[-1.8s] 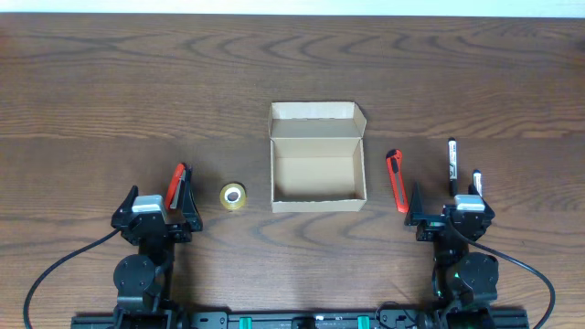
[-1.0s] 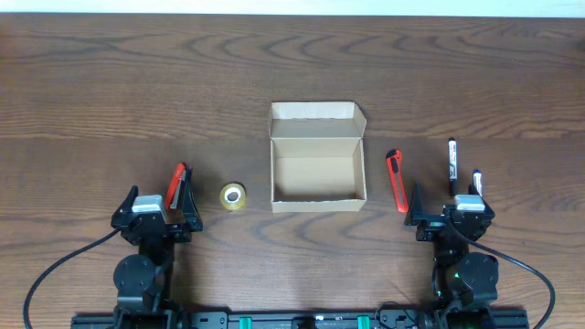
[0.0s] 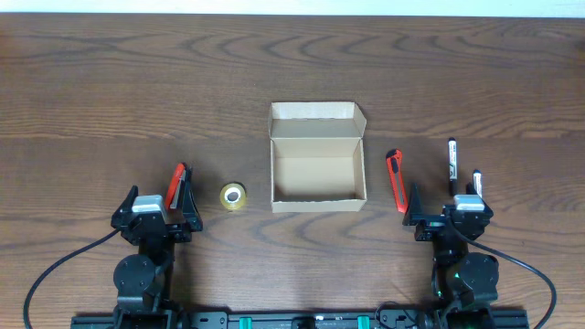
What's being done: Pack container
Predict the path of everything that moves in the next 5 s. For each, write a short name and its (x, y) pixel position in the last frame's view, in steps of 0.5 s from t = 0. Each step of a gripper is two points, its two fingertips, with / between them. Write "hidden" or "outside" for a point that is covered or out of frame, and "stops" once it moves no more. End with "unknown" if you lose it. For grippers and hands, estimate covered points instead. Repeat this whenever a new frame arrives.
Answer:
robot's right gripper: (414, 184)/(465, 185) (412, 176)/(457, 180) (402, 139)/(443, 140) (398, 172)/(440, 165) (394, 176)/(435, 171) (388, 177)/(428, 174) (386, 177)/(427, 174) (381, 175)/(421, 171) (380, 171)/(419, 167) (383, 173)/(412, 170) (397, 172)/(399, 172)

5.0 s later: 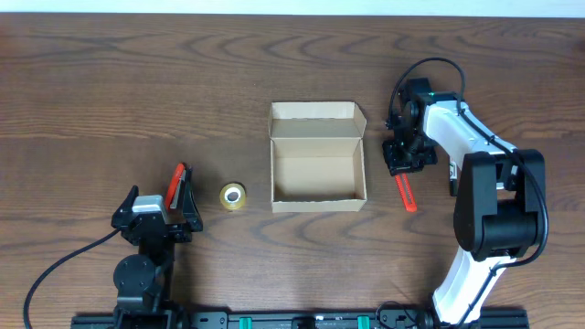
red utility knife: (402, 181) (405, 154) (378, 140) (340, 153) (326, 167) (323, 176) stops
robot's right gripper: (397, 172)/(399, 172) (395, 159)/(397, 159) (383, 120)/(384, 119) (313, 159)/(313, 157) (312, 173)/(312, 172) (313, 183)/(313, 180) (316, 191)/(317, 175) (323, 125)/(345, 98) (456, 97)/(506, 104) (436, 149)/(480, 157) (430, 163)/(473, 169)

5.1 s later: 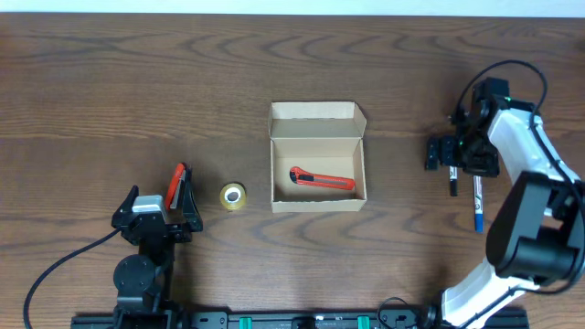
black-capped marker: (452, 167) (452, 167) (452, 167) (447, 167) (429, 141) (367, 141) (328, 161) (325, 173) (328, 189) (329, 197) (329, 197)
robot's right gripper: (428, 168)/(470, 174) (425, 165)/(465, 170) (430, 169)/(460, 172) (443, 170)/(445, 170) (431, 160)/(431, 160) (352, 127)/(352, 127) (321, 162)/(321, 162) (331, 179)/(331, 179) (330, 184)/(328, 175) (328, 142)/(334, 122) (457, 95)/(504, 90)

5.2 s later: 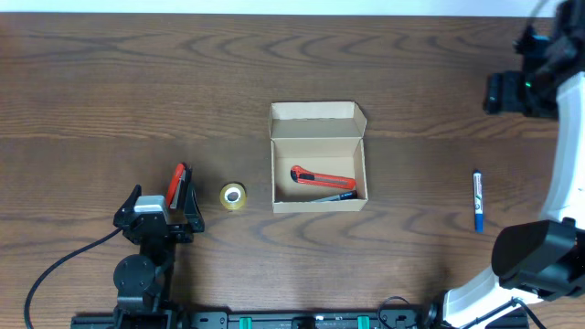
blue-capped marker: (478, 201) (478, 201) (478, 201) (478, 201) (478, 201) (478, 201) (478, 201) (477, 201) (459, 194) (415, 172) (371, 150)
robot's right gripper: (490, 108)/(537, 113) (466, 178)/(508, 188) (469, 178)/(513, 183) (464, 185)/(503, 190) (458, 193)/(493, 198) (463, 194)/(488, 197) (462, 191)/(491, 195) (460, 191)/(489, 195) (473, 191)/(474, 192) (460, 175)/(460, 175) (385, 118)/(385, 118)

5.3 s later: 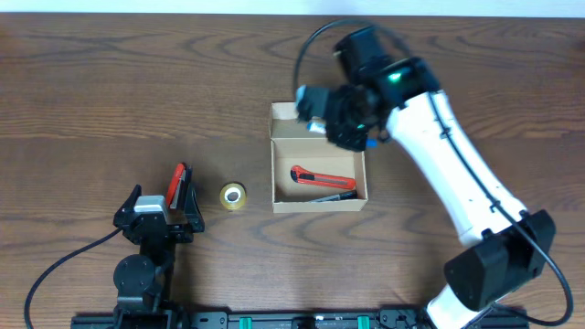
blue-capped marker: (342, 135) (330, 161) (325, 179) stops
robot's left gripper: (142, 184)/(191, 186) (142, 184)/(191, 186) (142, 184)/(191, 186) (144, 186)/(192, 186) (143, 166)/(191, 161) (145, 150)/(193, 151) (158, 173)/(202, 176) (163, 184)/(204, 188) (161, 186)/(201, 189) (169, 184)/(207, 186) (189, 184)/(192, 184)
robot's right gripper: (329, 134)/(329, 134) (312, 155)/(312, 155) (312, 185)/(312, 176) (306, 179)/(308, 150) (379, 83)/(416, 50) (476, 74)/(525, 71) (464, 98)/(510, 98) (460, 107)/(505, 108) stops

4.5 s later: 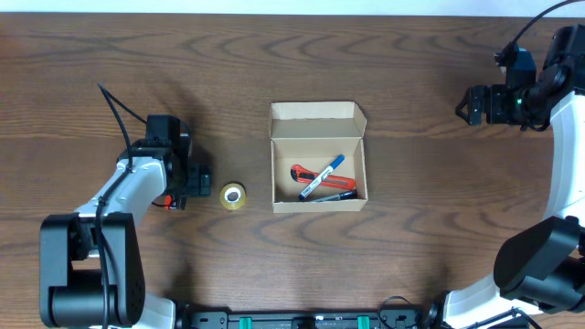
blue-capped marker: (322, 177) (322, 177) (322, 177) (322, 177) (322, 177) (322, 177) (323, 188) (324, 196) stops
red and black stapler: (178, 186) (189, 188) (204, 182) (252, 138) (278, 153) (298, 166) (298, 173) stops
robot's left gripper: (169, 184)/(207, 186) (189, 184)/(192, 184) (201, 179)/(206, 179) (276, 142)/(278, 148) (315, 142)/(315, 149) (314, 167)/(314, 172) (312, 164)/(313, 189) (298, 134)/(309, 173) (196, 103)/(233, 131) (169, 160)/(212, 170) (184, 180)/(223, 190)
robot's right gripper: (460, 110)/(504, 110) (460, 110)/(504, 110) (460, 110)/(504, 110) (460, 110)/(504, 110) (460, 109)/(505, 109) (460, 109)/(505, 109) (460, 109)/(505, 109) (460, 109)/(505, 110) (460, 109)/(504, 110) (461, 110)/(506, 110) (504, 112)/(552, 123)

